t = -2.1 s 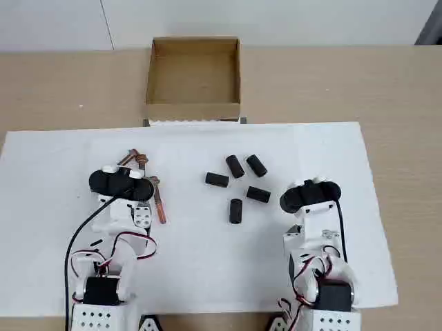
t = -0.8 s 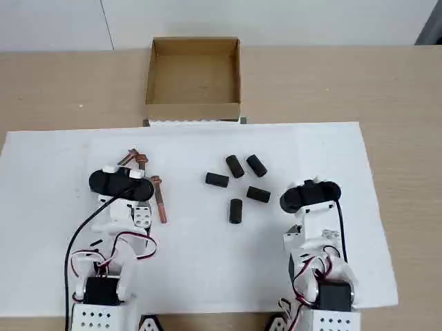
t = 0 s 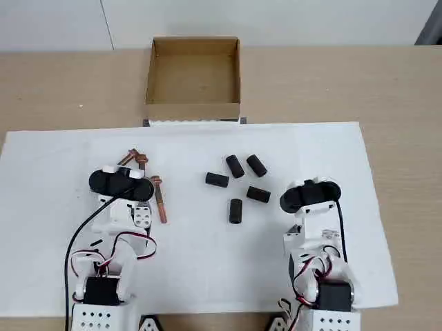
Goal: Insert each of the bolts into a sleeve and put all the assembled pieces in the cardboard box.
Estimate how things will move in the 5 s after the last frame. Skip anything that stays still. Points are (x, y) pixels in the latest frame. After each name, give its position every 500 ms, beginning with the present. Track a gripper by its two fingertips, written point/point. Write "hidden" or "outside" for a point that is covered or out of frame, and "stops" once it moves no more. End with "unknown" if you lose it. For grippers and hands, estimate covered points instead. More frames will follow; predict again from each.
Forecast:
left gripper: (128, 183)/(139, 185) (128, 183)/(139, 185) (128, 183)/(139, 185) (128, 183)/(139, 185) (134, 183)/(144, 185) (133, 179)/(144, 181) (123, 164)/(135, 167) (110, 150)/(123, 152) (114, 147)/(126, 149) (120, 143)/(131, 145) (127, 150)/(139, 153)
right gripper: (296, 198)/(305, 196) (296, 198)/(305, 196) (296, 198)/(305, 196) (296, 198)/(305, 196) (296, 198)/(305, 196) (296, 198)/(305, 196) (296, 198)/(305, 196) (296, 198)/(305, 196) (300, 203)/(309, 200) (302, 190)/(312, 188) (288, 184)/(299, 179)

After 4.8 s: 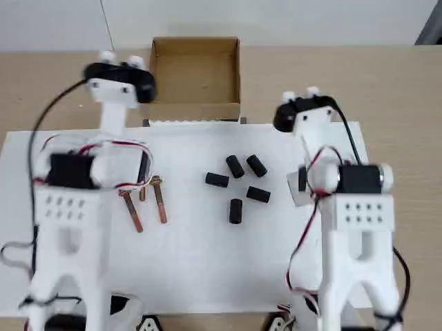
black sleeve: (258, 194) (258, 194) (258, 194) hidden hidden hidden hidden (303, 167) (313, 189) (311, 193) (311, 194)
left gripper: (125, 146)/(137, 148) (131, 158)/(142, 161) (133, 163)/(144, 167) (133, 163)/(144, 167) (135, 172)/(145, 175) (134, 169)/(144, 172) (127, 155)/(138, 157) (120, 150)/(132, 151) (120, 161)/(136, 162) (128, 165)/(146, 167) (135, 168)/(152, 169)
right gripper: (302, 181)/(313, 179) (267, 188)/(278, 179) (255, 204)/(264, 185) (254, 204)/(262, 184) (255, 202)/(261, 187) (255, 195)/(260, 182) (262, 175)/(269, 163) (298, 172)/(306, 159) (307, 194)/(314, 181) (306, 197)/(313, 185) (305, 198)/(313, 186)

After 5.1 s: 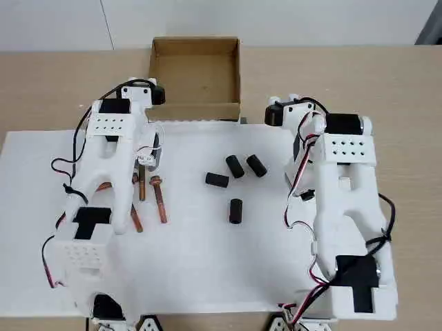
black sleeve: (311, 194) (311, 194) (313, 193) (316, 195) (319, 199) (306, 197) (271, 187) (237, 196) (219, 202) stops
copper-colored bolt: (142, 177) (142, 177) (143, 166) (145, 155) (146, 144) (147, 144) (147, 161) (149, 163) (180, 173) (196, 181) (199, 186)
left gripper: (136, 168)/(153, 170) (133, 174)/(148, 172) (139, 159)/(150, 160) (140, 151)/(151, 152) (141, 144)/(152, 145) (141, 146)/(152, 145) (140, 160)/(152, 157) (137, 161)/(150, 153) (168, 168)/(181, 161) (184, 174)/(197, 168) (188, 179)/(201, 174)
right gripper: (305, 198)/(313, 186) (305, 198)/(313, 186) (308, 197)/(315, 185) (308, 195)/(320, 187) (309, 193)/(324, 189) (295, 191)/(313, 188) (260, 188)/(278, 180) (227, 200)/(244, 188) (210, 205)/(226, 194) (208, 208)/(224, 196) (208, 209)/(224, 197)

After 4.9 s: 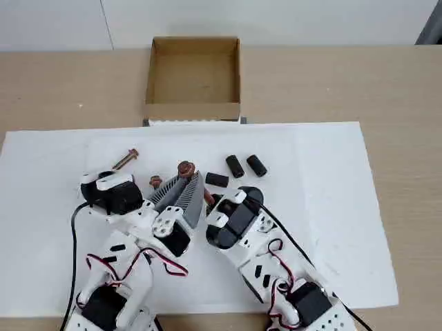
black sleeve: (217, 204) hidden hidden hidden hidden hidden hidden (268, 106) (236, 81) hidden hidden
copper-colored bolt: (198, 183) (205, 196) (210, 202) (214, 206) hidden hidden hidden (269, 103) hidden hidden hidden
left gripper: (186, 177)/(199, 171) (196, 191)/(208, 188) (200, 196)/(211, 197) (198, 194)/(214, 205) (178, 190)/(195, 202) (147, 185)/(162, 191) (129, 182)/(143, 184) stops
right gripper: (208, 208)/(224, 197) (208, 210)/(223, 198) (208, 210)/(223, 198) (208, 211)/(223, 198) (225, 205)/(241, 194) (253, 194)/(270, 187) (273, 179)/(291, 173) (261, 120)/(279, 115) (229, 85)/(244, 77) (211, 77)/(225, 68) (201, 75)/(221, 60)

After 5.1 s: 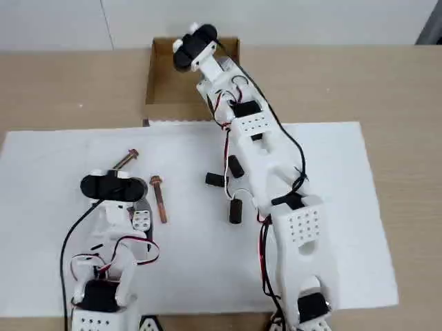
black sleeve: hidden hidden hidden (257, 165) (257, 165) (257, 165) (258, 165) (267, 159) hidden hidden hidden
left gripper: (129, 182)/(143, 184) (129, 182)/(143, 184) (129, 182)/(143, 184) (128, 182)/(142, 184) (128, 182)/(142, 184) (128, 182)/(142, 184) (128, 182)/(142, 184) (128, 182)/(142, 184) (125, 182)/(139, 183) (116, 178)/(131, 180) (118, 181)/(135, 181)
right gripper: (199, 74)/(220, 59) (215, 94)/(235, 80) (232, 113)/(251, 102) (248, 132)/(266, 124) (247, 156)/(266, 148) (249, 168)/(265, 160) (251, 169)/(264, 161) (259, 162)/(273, 155) (280, 175)/(294, 169) (303, 196)/(318, 191) (311, 204)/(326, 199)

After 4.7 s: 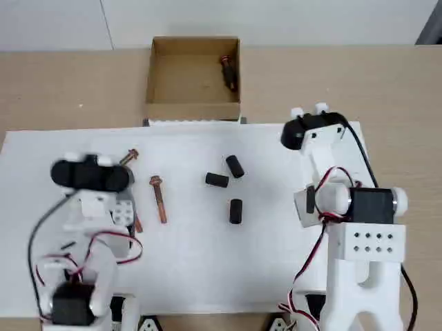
copper-colored bolt: (160, 199) (160, 199) (160, 199) (160, 199) (160, 199) (159, 199) (159, 200) (158, 197) (152, 181) (136, 158) (141, 161)
left gripper: (112, 177)/(127, 178) (122, 184)/(140, 184) (132, 192)/(153, 190) (143, 189)/(168, 187) (146, 190)/(172, 189) (148, 194)/(170, 192) (150, 194)/(167, 192) (151, 190)/(163, 189) (145, 173)/(157, 173) (130, 154)/(143, 154) (135, 159)/(148, 154)
right gripper: (311, 202)/(327, 197) (311, 205)/(326, 200) (311, 208)/(326, 203) (311, 208)/(326, 203) (311, 208)/(327, 203) (311, 208)/(327, 203) (311, 208)/(326, 203) (311, 207)/(327, 202) (313, 205)/(329, 201) (308, 201)/(327, 198) (280, 198)/(298, 191)

